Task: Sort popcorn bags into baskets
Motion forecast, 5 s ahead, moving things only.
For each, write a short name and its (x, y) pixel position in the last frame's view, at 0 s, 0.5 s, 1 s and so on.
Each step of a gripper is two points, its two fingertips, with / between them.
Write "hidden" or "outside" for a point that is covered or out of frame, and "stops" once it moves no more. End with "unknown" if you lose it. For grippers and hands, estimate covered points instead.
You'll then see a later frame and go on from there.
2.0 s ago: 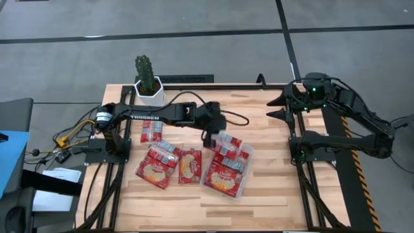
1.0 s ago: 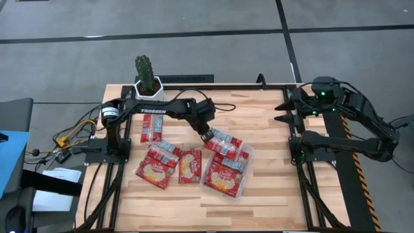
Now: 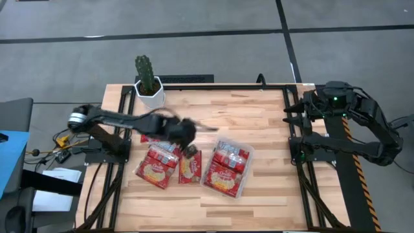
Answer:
red popcorn bag with popcorn picture: (155, 172) (155, 172) (155, 172) hidden (164, 170) (183, 161) (195, 153) (204, 146) (214, 141) (223, 146) (229, 153)
robot's left gripper: (192, 140)/(192, 140) (166, 165)/(170, 174) (164, 169)/(166, 180) (163, 173)/(164, 179) (170, 181)/(170, 181) (191, 168)/(191, 168) (211, 143)/(211, 143) (218, 139)/(218, 139) (221, 138)/(221, 138) (234, 142)/(234, 142) (240, 148)/(240, 148)

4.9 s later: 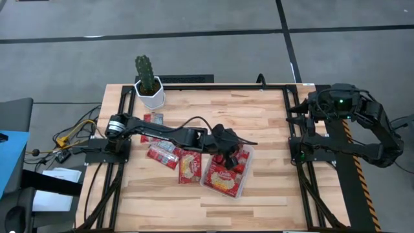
robot's left gripper: (239, 146)/(239, 146) (240, 152)/(240, 153) (237, 149)/(239, 156) (219, 135)/(222, 144) (192, 146)/(196, 154) (192, 157)/(194, 164) (185, 158)/(186, 165) (184, 163)/(184, 163) (190, 161)/(190, 161) (194, 160)/(194, 161) (177, 166)/(184, 173)

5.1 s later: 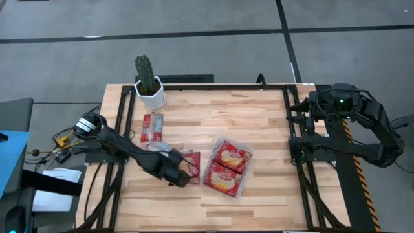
red popcorn bag with popcorn picture: (189, 168) (191, 167) (192, 165) (190, 162) (193, 156) (206, 154) (214, 163) (222, 172) (224, 176) stops
robot's left gripper: (176, 168)/(184, 174) (178, 170)/(187, 173) (182, 169)/(182, 169) (184, 170)/(184, 170) (184, 157)/(184, 157) (199, 149)/(199, 149) (215, 159)/(215, 159) (223, 170)/(223, 170) (224, 171)/(224, 171) (225, 169)/(223, 174) (203, 151)/(203, 158)

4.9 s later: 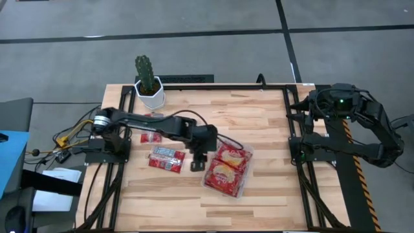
red popcorn bag with blue label: (166, 159) (166, 159) (166, 159) (166, 158) (167, 158) (167, 157) (185, 147) (212, 145) (233, 155) (233, 159) (233, 159)
robot's left gripper: (210, 154)/(209, 161) (180, 152)/(181, 159) (177, 154)/(178, 162) (170, 154)/(172, 165) (164, 155)/(165, 163) (167, 159)/(168, 160) (186, 152)/(186, 152) (212, 142)/(212, 142) (233, 153)/(233, 153) (237, 151)/(237, 156) (195, 119)/(198, 125)

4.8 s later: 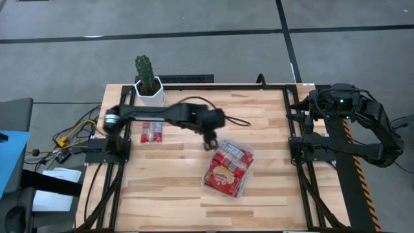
red popcorn bag with blue label: (152, 128) (152, 128) (152, 128) (155, 128) (166, 129) (179, 134) (190, 140) (190, 144) (190, 144) (193, 145) (199, 147)
robot's left gripper: (215, 129)/(217, 135) (165, 120)/(170, 124) (154, 125)/(159, 127) (149, 130)/(158, 131) (159, 134)/(160, 134) (176, 136)/(176, 136) (189, 132)/(190, 132) (189, 130)/(190, 131) (174, 129)/(184, 136) (181, 141)/(189, 146) (189, 148)/(189, 148)

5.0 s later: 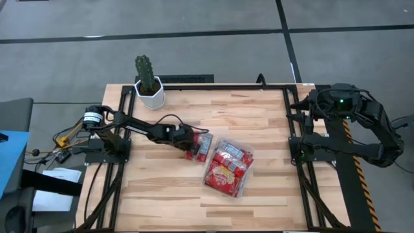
red popcorn bag with blue label: (199, 147) (199, 144) (208, 147) (218, 155) (224, 164) (226, 172) (223, 177) stops
robot's left gripper: (189, 148)/(189, 148) (194, 141)/(194, 141) (201, 132)/(201, 132) (216, 153)/(216, 153) (221, 158)/(221, 158) (224, 169)/(224, 169) (223, 174)/(222, 175) (224, 174)/(223, 175) (236, 160)/(233, 168) (225, 133)/(224, 143) (178, 119)/(178, 128)
robot's right gripper: (286, 116)/(288, 107) (286, 116)/(288, 107) (286, 116)/(288, 107) (286, 116)/(288, 107) (286, 116)/(288, 107) (286, 117)/(288, 108) (286, 117)/(288, 108) (286, 117)/(288, 108) (285, 116)/(288, 107) (288, 119)/(288, 108) (311, 125)/(310, 114)

